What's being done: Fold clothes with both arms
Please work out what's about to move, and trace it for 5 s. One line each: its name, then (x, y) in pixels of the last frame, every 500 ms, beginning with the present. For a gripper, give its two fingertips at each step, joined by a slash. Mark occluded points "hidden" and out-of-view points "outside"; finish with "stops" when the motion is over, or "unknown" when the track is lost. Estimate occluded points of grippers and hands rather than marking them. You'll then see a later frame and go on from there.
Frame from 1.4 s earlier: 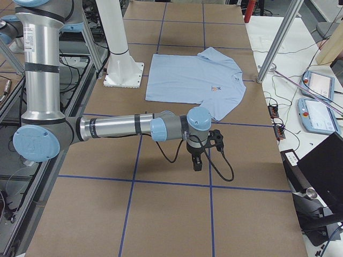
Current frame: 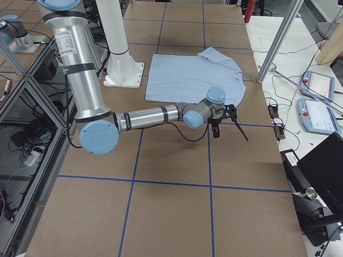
robot's left gripper: outside outside outside outside outside outside outside/(195, 1) (203, 14)/(200, 15) (208, 32)/(207, 34) (210, 42)/(211, 45) (210, 47)/(210, 50)
robot's right gripper: (212, 123)/(215, 137) (220, 109)/(221, 122) (219, 113)/(220, 123) (219, 117)/(219, 121) (217, 108)/(217, 108) (217, 88)/(217, 88) (222, 83)/(222, 83) (219, 72)/(217, 81) (204, 75)/(200, 87) (199, 77)/(195, 90) (199, 78)/(195, 90)

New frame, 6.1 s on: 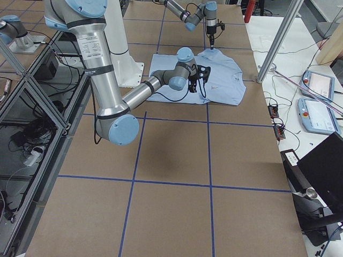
robot's left gripper: (212, 50)/(212, 50) (210, 60)/(210, 60) (212, 64)/(212, 64) (208, 62)/(210, 63) (199, 55)/(202, 56) (197, 52)/(200, 53) (198, 51)/(201, 52) (198, 51)/(201, 52) (198, 51)/(201, 52) (195, 52)/(198, 52) (177, 52)/(180, 53)
robot's right gripper: (200, 79)/(196, 92) (200, 81)/(196, 93) (200, 82)/(196, 94) (199, 80)/(194, 92) (174, 80)/(169, 90) (155, 90)/(149, 98) (150, 95)/(146, 101) (149, 96)/(146, 100) (149, 96)/(146, 99) (146, 98)/(146, 98) (147, 94)/(147, 94)

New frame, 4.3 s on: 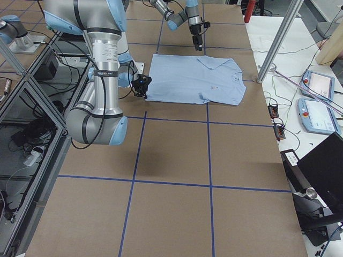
light blue t-shirt: (196, 79) (196, 79) (196, 79) (196, 79) (196, 79) (196, 79) (196, 79) (196, 79) (199, 79) (203, 78) (208, 78)
robot's left gripper: (197, 51)/(200, 52) (184, 52)/(186, 52) (166, 50)/(169, 52) (159, 50)/(161, 53) (155, 52)/(157, 55) (154, 53)/(156, 56) (154, 55)/(156, 57) (154, 55)/(154, 55) (154, 47)/(154, 47) (169, 43)/(169, 43) (196, 42)/(196, 42)
robot's right gripper: (146, 98)/(146, 98) (146, 95)/(146, 95) (149, 93)/(149, 93) (150, 93)/(150, 93) (150, 93)/(150, 93) (150, 93)/(150, 93) (150, 93)/(150, 93) (150, 92)/(150, 92) (151, 86)/(151, 86) (167, 84)/(167, 84) (199, 86)/(199, 86)

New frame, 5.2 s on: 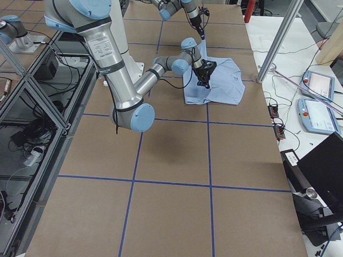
light blue t-shirt: (212, 78) (216, 79) (217, 79) (217, 79) (218, 79) (218, 79) (218, 79) (218, 79) (218, 79) (212, 82) (200, 87)
robot's left gripper: (203, 40)/(203, 40) (219, 46)/(219, 46) (227, 49)/(227, 49) (228, 49)/(229, 50) (228, 48)/(230, 50) (229, 47)/(230, 49) (227, 44)/(228, 46) (226, 45)/(227, 46) (225, 45)/(227, 47) (225, 45)/(227, 47) (219, 49)/(220, 50)
robot's right gripper: (208, 88)/(208, 88) (225, 93)/(225, 93) (233, 95)/(233, 95) (234, 96)/(234, 96) (233, 95)/(233, 95) (211, 93)/(207, 99) (198, 94)/(194, 101) (197, 98)/(193, 104) (196, 102)/(195, 103) (192, 98)/(192, 98) (165, 91)/(165, 92)

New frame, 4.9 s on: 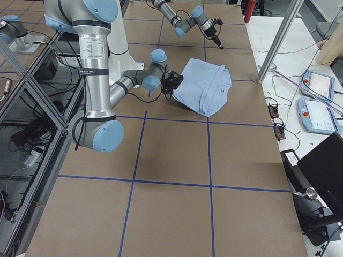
light blue t-shirt: (204, 87) (183, 90) (168, 93) (168, 93) (168, 93) (169, 92) (177, 87) (184, 83) (192, 80) (197, 78) (197, 78)
robot's left gripper: (221, 48)/(222, 49) (210, 50)/(211, 50) (193, 54)/(196, 54) (179, 60)/(182, 61) (175, 65)/(178, 67) (176, 67)/(177, 68) (185, 63)/(185, 63) (201, 57)/(201, 57) (221, 60)/(221, 60) (221, 56)/(223, 57) (212, 47)/(214, 48)
robot's right gripper: (172, 93)/(172, 93) (136, 86)/(136, 86) (143, 82)/(138, 88) (172, 83)/(164, 93) (183, 82)/(175, 93) (184, 83)/(176, 94) (184, 83)/(176, 94) (185, 82)/(177, 93) (188, 75)/(181, 86) (185, 69)/(178, 80) (171, 71)/(168, 81)

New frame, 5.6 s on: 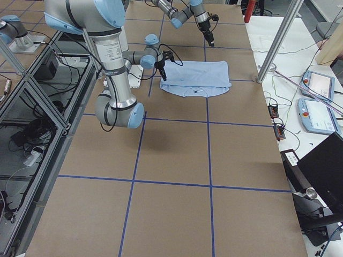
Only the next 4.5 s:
robot's right gripper: (163, 76)/(165, 81) (163, 77)/(165, 81) (161, 79)/(164, 82) (163, 80)/(163, 81) (162, 84)/(162, 84) (158, 89)/(158, 89) (155, 86)/(156, 91) (159, 83)/(160, 88) (164, 85)/(165, 90) (165, 88)/(165, 89)

